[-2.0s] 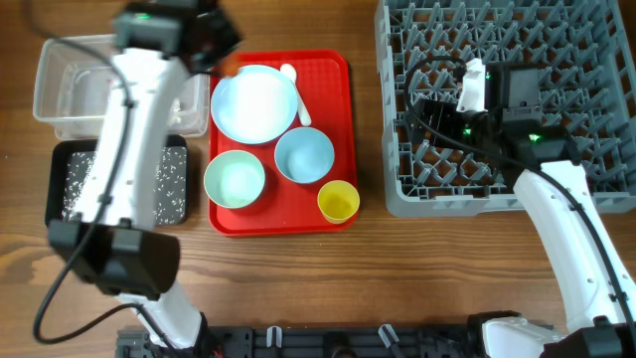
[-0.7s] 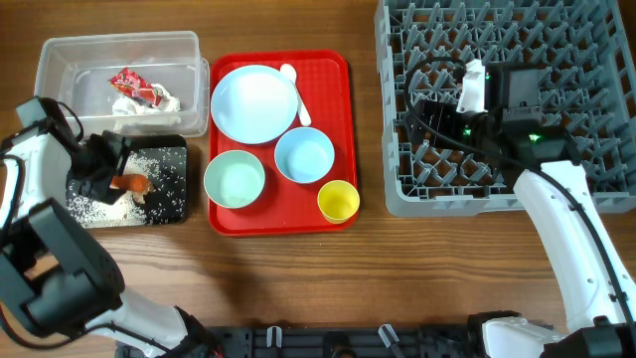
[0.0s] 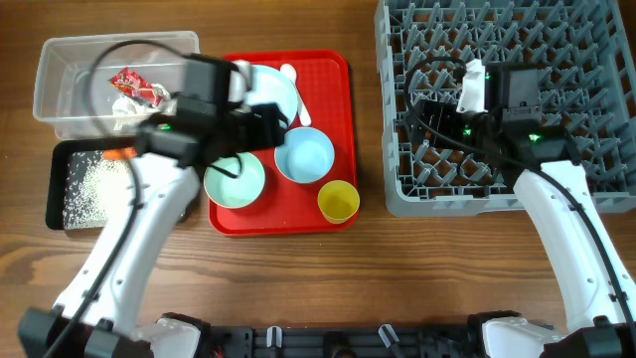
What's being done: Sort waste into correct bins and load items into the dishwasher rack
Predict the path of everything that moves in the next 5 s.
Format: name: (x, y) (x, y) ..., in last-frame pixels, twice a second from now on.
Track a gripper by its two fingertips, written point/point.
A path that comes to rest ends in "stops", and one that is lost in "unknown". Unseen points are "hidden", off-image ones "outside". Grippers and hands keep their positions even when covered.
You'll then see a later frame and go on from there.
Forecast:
yellow cup: (338, 201) (338, 201) (337, 194) (335, 161) (337, 134) (342, 111) (348, 88) (404, 128) (448, 158) (447, 175) (446, 176)
robot's left gripper: (255, 130)/(290, 126) (306, 181)/(331, 190) (316, 199)/(326, 203) (326, 190)/(326, 190) (286, 109)/(286, 109) (301, 116)/(301, 116) (303, 116)/(303, 116) (270, 119)/(278, 119) (263, 123)/(272, 122) (263, 124)/(273, 123) (259, 128)/(277, 126)
robot's right gripper: (406, 118)/(450, 123) (406, 118)/(450, 123) (406, 118)/(450, 124) (396, 115)/(437, 118) (365, 112)/(379, 80) (305, 146)/(312, 104) (317, 123)/(324, 95) (399, 125)/(425, 129) (447, 153)/(481, 160) (434, 163)/(479, 172) (403, 105)/(449, 109)

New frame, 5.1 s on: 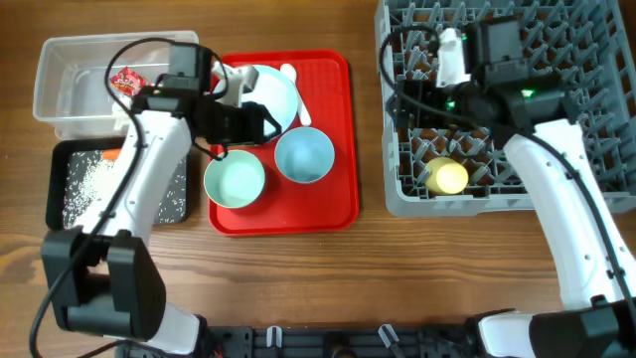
light blue bowl: (304, 155) (304, 155) (304, 155) (304, 155) (307, 151) (321, 133) hidden (442, 30) stops
robot's left gripper: (263, 132)/(281, 131) (266, 138)/(284, 137) (221, 119)/(245, 109) (205, 124)/(235, 107) (199, 130)/(241, 106) stops
robot's right gripper: (388, 106)/(433, 106) (354, 107)/(390, 103) (325, 142)/(343, 139) (321, 142)/(337, 137) (331, 145)/(332, 144) (375, 74)/(375, 74) outside (454, 11)/(454, 11) (444, 13)/(444, 12) (450, 10)/(450, 10) (449, 15)/(449, 15)

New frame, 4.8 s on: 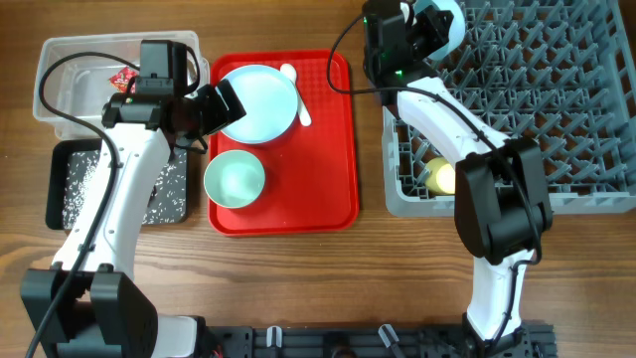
light blue bowl: (440, 27) (436, 33) (423, 48) (410, 62) stops
mint green bowl: (235, 179) (235, 179) (235, 179) (235, 179) (235, 179) (234, 179) (232, 179) (247, 164) (291, 129) (458, 56) (448, 95)
robot's left gripper: (198, 130)/(240, 106) (198, 130)/(240, 106) (198, 130)/(240, 106) (198, 130)/(240, 106) (179, 101)/(220, 73) (95, 121)/(126, 70) (95, 130)/(126, 79) stops
robot's right gripper: (449, 14)/(450, 14) (436, 25)/(440, 22) (396, 39)/(429, 15) (323, 122)/(362, 93) (279, 132)/(313, 129) (265, 169)/(280, 168) (260, 175)/(263, 174) (259, 177)/(264, 176) (325, 112)/(325, 112) (475, 62)/(475, 62) (457, 86)/(457, 86)

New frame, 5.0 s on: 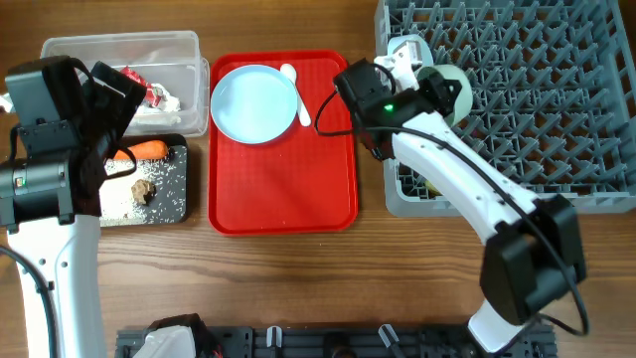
mint green bowl: (446, 94) (460, 98) (439, 102) (417, 133) stops
light blue plate: (254, 103) (254, 103) (254, 103) (254, 103) (254, 103) (254, 106) (252, 112) (261, 103) (376, 56) (513, 23) (485, 45)
robot's right gripper: (458, 85)/(458, 84) (474, 90)/(474, 90) (438, 104)/(450, 95) (371, 113)/(408, 89) (252, 119)/(293, 106) (282, 119)/(305, 126) (290, 123)/(292, 123) (315, 121)/(316, 121) (424, 31)/(424, 31) (557, 19)/(558, 19) (504, 37)/(504, 37)

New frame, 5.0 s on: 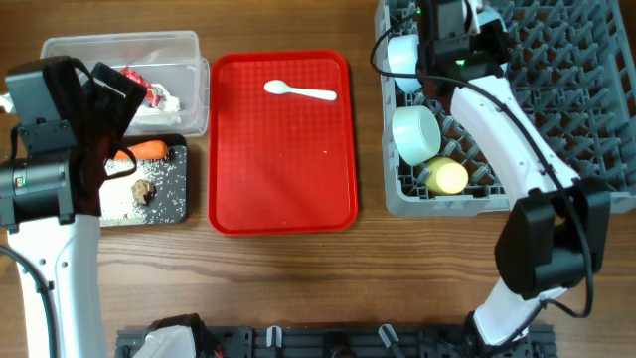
light blue plate: (485, 45) (452, 58) (438, 63) stops
white plastic spoon: (299, 91) (299, 91) (299, 91) (299, 91) (299, 91) (300, 93) (301, 100) (301, 101) (301, 101) (301, 103) (303, 118)
robot's right gripper: (504, 37)/(504, 37) (428, 50)/(481, 42) (277, 130)/(316, 99) (285, 86)/(327, 54) (274, 109)/(296, 79) (278, 106)/(290, 87) (304, 127)/(307, 123) (279, 105)/(298, 78) (275, 98)/(293, 70) (276, 108)/(290, 86) (290, 119)/(295, 112)

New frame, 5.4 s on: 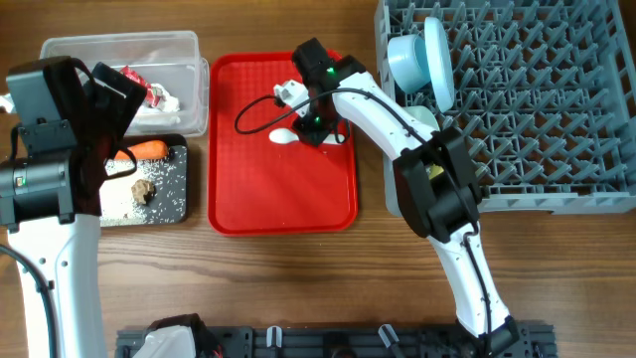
robot's right gripper: (304, 144)/(312, 135) (304, 143)/(318, 123) (283, 148)/(293, 123) (281, 141)/(287, 125) (285, 143)/(290, 129) (286, 137)/(289, 128) (290, 151)/(305, 119) (278, 137)/(289, 108) (283, 142)/(292, 120) (288, 142)/(294, 130) (287, 128)/(295, 118)

